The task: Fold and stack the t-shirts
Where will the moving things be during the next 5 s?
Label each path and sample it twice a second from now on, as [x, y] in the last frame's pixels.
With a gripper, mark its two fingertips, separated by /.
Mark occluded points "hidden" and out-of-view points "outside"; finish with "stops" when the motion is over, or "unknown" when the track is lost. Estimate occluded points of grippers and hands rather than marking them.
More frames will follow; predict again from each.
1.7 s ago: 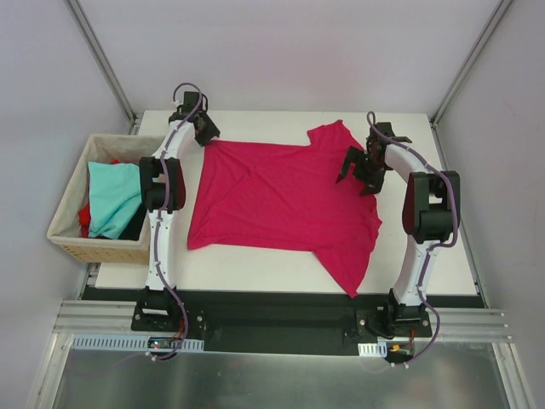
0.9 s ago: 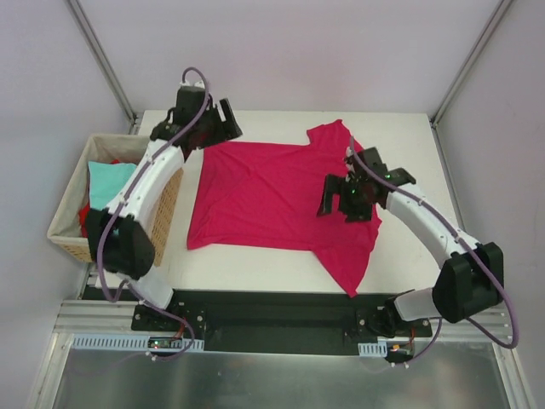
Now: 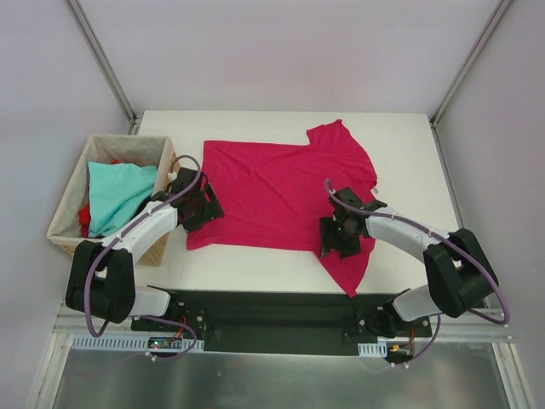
robot's left gripper: [202, 225]/[222, 216] [202, 227]/[221, 217] [199, 233]/[219, 223] [197, 231]/[214, 222] [225, 223]/[237, 221] [238, 237]/[247, 237] [229, 234]/[246, 234] [203, 244]/[219, 232] [187, 257]/[206, 241] [211, 186]/[241, 181] [216, 172]/[243, 165]
robot's right gripper: [322, 256]/[339, 256] [322, 262]/[323, 262] [292, 288]/[315, 279] [313, 235]/[342, 239] [331, 258]/[358, 267] [344, 250]/[365, 265] [356, 239]/[379, 253] [355, 253]/[379, 267] [350, 237]/[376, 251] [316, 147]/[344, 152] [325, 163]/[350, 169]

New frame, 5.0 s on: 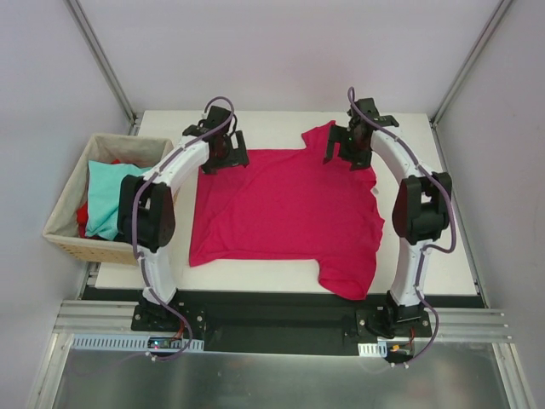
crimson t-shirt: [295, 204] [295, 204] [297, 203] [307, 194] [308, 190] [310, 186] stops
robot's left gripper: [216, 172]/[243, 165] [217, 166]/[241, 157] [224, 164]/[246, 153] [236, 154]/[255, 140] [241, 146]/[258, 130] [228, 120]/[249, 107] [226, 199]/[252, 190] [213, 229]/[236, 213] stops
robot's right gripper: [325, 163]/[350, 169] [322, 155]/[344, 165] [332, 155]/[351, 167] [342, 143]/[360, 157] [345, 136]/[362, 149] [355, 102]/[374, 114] [338, 191]/[362, 202] [347, 232]/[372, 247] [341, 243]/[366, 255] [328, 254]/[353, 264] [333, 254]/[360, 264]

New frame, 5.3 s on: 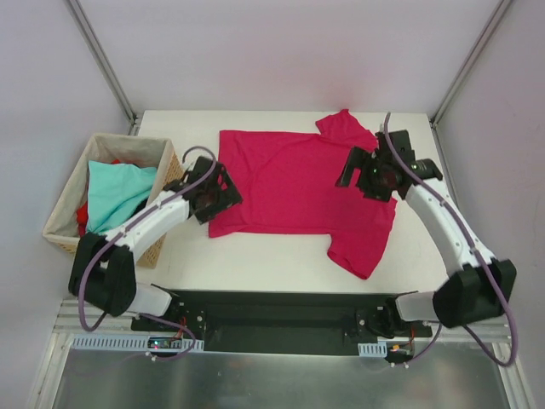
robot's left gripper: [216, 215]/[240, 201] [241, 161]/[265, 153] [236, 152]/[255, 138] [242, 146]/[259, 130] [241, 141]/[258, 126] [222, 193]/[239, 175] [209, 236]/[219, 217] [207, 226]/[214, 214] [211, 219]/[212, 219] stops
robot's right gripper: [337, 185]/[364, 195] [338, 157]/[360, 169] [336, 146]/[352, 161] [341, 140]/[354, 156] [345, 130]/[358, 146] [359, 187]/[379, 205] [364, 233]/[387, 251] [365, 238]/[388, 256] [366, 251]/[386, 269] [364, 265]/[379, 278] [363, 262]/[373, 272]

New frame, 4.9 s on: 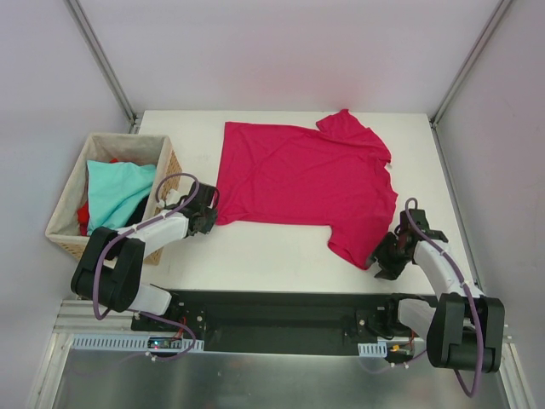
robot's left gripper: [213, 220]/[213, 220] [214, 221]/[214, 221] [214, 221]/[214, 221] [215, 221]/[215, 221] [214, 222]/[214, 221] [208, 223]/[208, 223] [204, 226]/[204, 225] [202, 226]/[202, 226] [202, 219]/[202, 219] stops
robot's right gripper: [365, 265]/[375, 274] [365, 258]/[374, 267] [364, 260]/[371, 266] [365, 264]/[371, 270] [370, 270]/[370, 270] [380, 265]/[380, 265] [383, 266]/[383, 266] [385, 262]/[385, 262] [391, 242]/[391, 242] [394, 234]/[394, 234] [399, 230]/[399, 230]

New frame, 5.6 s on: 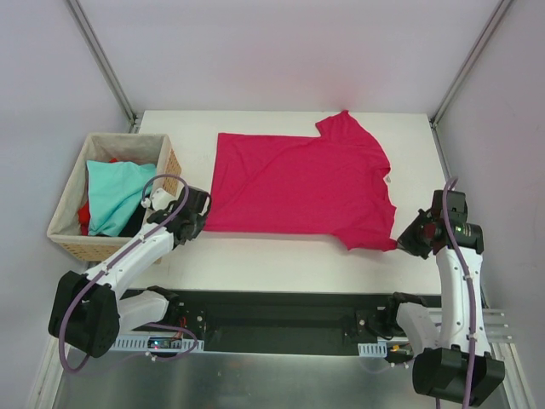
robot's left gripper: [196, 224]/[196, 224] [196, 221]/[197, 221] [198, 213]/[198, 213] [200, 206]/[200, 206] [202, 207]/[202, 207] [202, 207]/[202, 207] [201, 207]/[201, 207] [203, 199]/[203, 199] [204, 197]/[204, 197] stops
robot's right gripper: [399, 245]/[399, 245] [404, 235]/[404, 235] [403, 221]/[403, 221] [402, 211]/[402, 211] [400, 208]/[400, 208] [399, 209]/[399, 209] [400, 209]/[400, 209] [397, 202]/[397, 202] [393, 194]/[393, 194] [390, 189]/[390, 189] [386, 185]/[386, 185]

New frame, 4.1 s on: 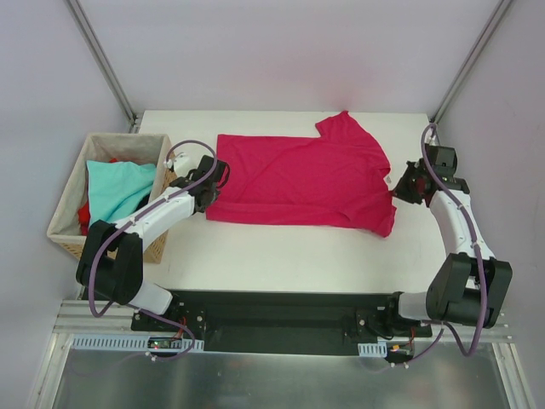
robot's left gripper: [204, 197]/[204, 197] [204, 194]/[205, 194] [205, 193]/[205, 193] [202, 193]/[202, 193] [197, 206]/[197, 205] [193, 220]/[193, 220] [192, 218]/[193, 218] [198, 203]/[198, 202] [196, 197]/[196, 197] [198, 191]/[198, 191] [201, 185]/[201, 185]
robot's right gripper: [392, 193]/[392, 193] [389, 189]/[389, 189] [386, 185]/[386, 185] [389, 182]/[389, 182] [387, 209]/[387, 209] [380, 250]/[380, 250] [392, 237]/[392, 237] [390, 214]/[390, 214] [390, 198]/[390, 198] [388, 193]/[388, 193] [387, 183]/[387, 183]

